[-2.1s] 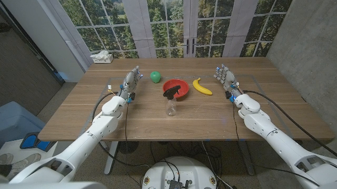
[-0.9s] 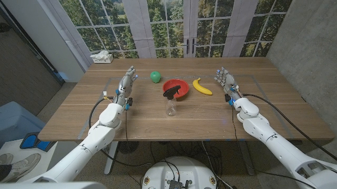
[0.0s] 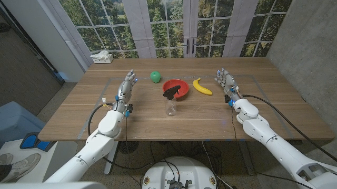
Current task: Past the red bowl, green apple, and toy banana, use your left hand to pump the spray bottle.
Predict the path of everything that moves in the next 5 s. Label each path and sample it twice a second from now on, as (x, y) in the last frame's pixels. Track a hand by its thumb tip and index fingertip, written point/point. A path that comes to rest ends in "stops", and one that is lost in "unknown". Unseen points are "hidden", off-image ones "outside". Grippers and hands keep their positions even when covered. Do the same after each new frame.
left robot hand: (137, 79)/(133, 70) (137, 82)/(133, 72) (138, 84)/(135, 74) (142, 86)/(139, 76) (147, 89)/(144, 79) (150, 91)/(147, 82) (153, 93)/(151, 84) (157, 96)/(155, 86) (161, 99)/(159, 86) (165, 102)/(163, 86) (168, 104)/(167, 87)

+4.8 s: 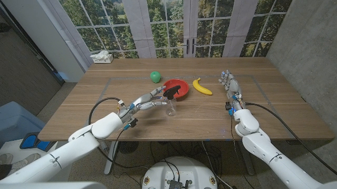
clear spray bottle with black trigger: (171, 101) (171, 101) (171, 101) (171, 101) (173, 101) (174, 102) (176, 105) stops
left robot hand: (167, 103)/(165, 86) (170, 104)/(171, 88) (172, 103)/(175, 89) (175, 103)/(179, 90) (178, 104)/(182, 91) (179, 105)/(185, 93) (180, 109)/(188, 96) (181, 111)/(188, 98) (184, 109)/(189, 98) (185, 107)/(189, 99) (187, 105)/(190, 99)
right robot hand: (223, 72)/(227, 70) (224, 72)/(229, 70) (225, 73)/(230, 71) (226, 73)/(231, 71) (228, 74)/(232, 71) stops

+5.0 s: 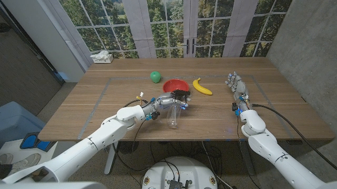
clear spray bottle with black trigger: (176, 108) (177, 106) (178, 105) (177, 103) (172, 100) (167, 97) (162, 95) (157, 92) (154, 89) (152, 86) (150, 83)
left robot hand: (187, 105)/(190, 99) (187, 104)/(191, 98) (187, 103)/(191, 96) (185, 100)/(190, 94) (180, 98)/(186, 92) (175, 97)/(180, 90) (170, 94)/(175, 88) (165, 92)/(170, 86) (161, 89)/(167, 83) (159, 85)/(164, 80) (157, 82)/(162, 76)
right robot hand: (230, 74)/(235, 72) (230, 74)/(236, 72) (231, 75)/(236, 72) (231, 74)/(236, 72) (229, 72)/(234, 70) (226, 71)/(232, 68) (225, 70)/(230, 68) (223, 69)/(229, 67) (222, 68)/(228, 66) (221, 67)/(226, 65) (220, 66)/(225, 64)

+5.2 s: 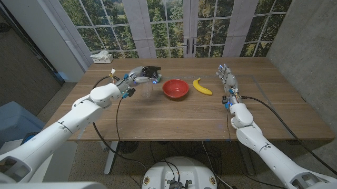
clear spray bottle with black trigger: (149, 81) (148, 78) (151, 76) (153, 74) stops
left robot hand: (156, 80)/(161, 75) (155, 77)/(161, 73) (158, 75)/(164, 71) (160, 75)/(166, 71) (161, 74)/(167, 71) (160, 74)/(166, 72) (160, 74)/(165, 72) (160, 74)/(165, 72) (160, 74)/(165, 72) (161, 74)/(167, 72) (162, 75)/(170, 72)
right robot hand: (220, 66)/(225, 64) (220, 65)/(225, 64) (222, 65)/(227, 64) (223, 65)/(228, 64) (224, 66)/(229, 65) stops

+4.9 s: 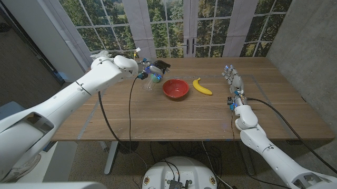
left robot hand: (162, 75)/(170, 71) (162, 75)/(170, 72) (162, 75)/(170, 73) (162, 73)/(167, 71) (162, 72)/(166, 70) (163, 73)/(167, 70) (163, 73)/(170, 70) (165, 73)/(172, 69) (167, 72)/(174, 66) stops

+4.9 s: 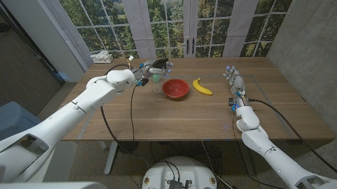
clear spray bottle with black trigger: (158, 75) (157, 80) (157, 85) (157, 91) (157, 96) (158, 98) (158, 100) (157, 103) (155, 105) stops
left robot hand: (167, 72)/(173, 64) (166, 77)/(172, 68) (165, 83)/(171, 72) (165, 88)/(171, 78) (166, 94)/(172, 82) (166, 96)/(172, 84) (166, 99)/(172, 85) (167, 102)/(170, 88) (167, 106)/(165, 87) stops
right robot hand: (228, 67)/(233, 66) (227, 68)/(232, 67) (226, 69)/(232, 67) (225, 69)/(230, 68) (224, 69)/(229, 68) (223, 69)/(229, 67) (223, 68)/(228, 67) (222, 66)/(227, 65) (220, 65)/(225, 64) stops

